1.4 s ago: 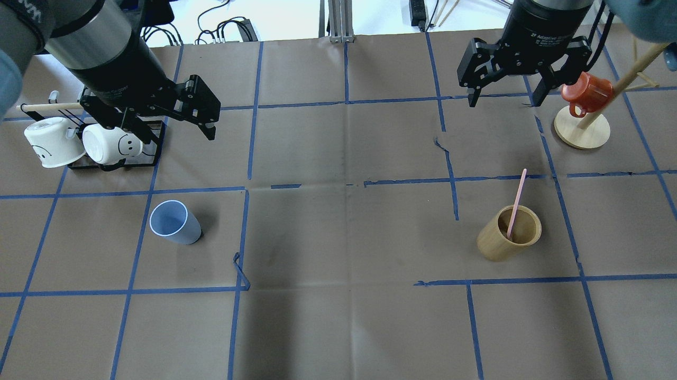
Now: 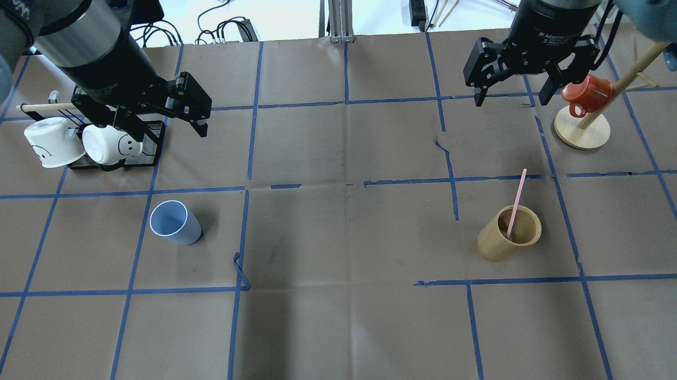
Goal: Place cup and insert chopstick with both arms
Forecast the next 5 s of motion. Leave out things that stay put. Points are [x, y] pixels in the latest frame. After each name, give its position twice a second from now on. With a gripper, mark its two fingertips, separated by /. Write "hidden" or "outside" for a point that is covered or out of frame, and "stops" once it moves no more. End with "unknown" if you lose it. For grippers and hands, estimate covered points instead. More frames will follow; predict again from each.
light blue cup: [176, 222] [176, 222] [176, 222] [177, 220] [183, 216] [189, 212] [242, 191] [334, 165] [346, 165] [347, 168] [347, 170]
pink chopstick: [515, 209] [515, 209] [515, 209] [515, 209] [515, 209] [515, 209] [517, 208] [538, 175] [537, 166] [532, 160] [512, 151]
robot's left gripper: [145, 137]/[202, 133] [138, 162]/[189, 159] [151, 197]/[194, 197] [165, 214]/[203, 214] [182, 215]/[194, 216] [197, 204]/[199, 204] [269, 175]/[271, 175] [354, 148]/[356, 148] [363, 151]/[365, 151] [356, 163]/[361, 162] [334, 150]/[367, 142]
robot's right gripper: [479, 102]/[540, 101] [505, 98]/[565, 95] [529, 113]/[588, 112] [516, 153]/[571, 152] [504, 174]/[553, 173] [511, 182]/[537, 181] [526, 173]/[530, 173] [550, 129]/[554, 128] [571, 91]/[576, 91] [559, 93]/[563, 94] [537, 96]/[541, 96]

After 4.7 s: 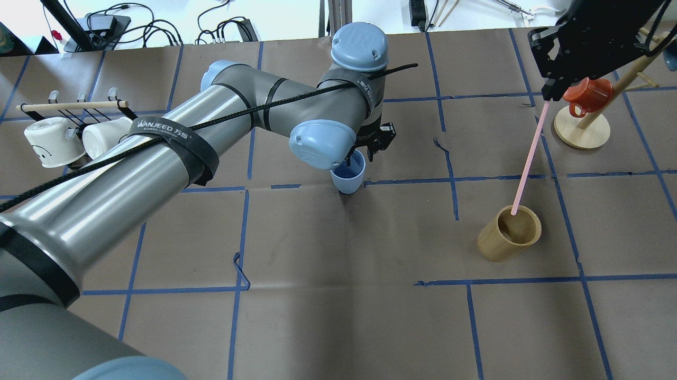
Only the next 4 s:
pink chopstick: [530, 157] [495, 144] [460, 131] [390, 109] [346, 111] [346, 130] [348, 140] stops
robot's left gripper: [350, 160]/[364, 157] [309, 139]/[352, 129] [224, 133]/[276, 131] [176, 135]/[232, 138] [171, 139]/[226, 140] [154, 135]/[212, 133] stops
robot's right gripper: [548, 96]/[552, 96] [525, 95]/[529, 95] [484, 84]/[488, 85] [401, 58]/[405, 59] [348, 64]/[351, 64] [347, 81]/[350, 81] [350, 104]/[352, 104] [341, 89]/[370, 92] [385, 67]/[437, 68]

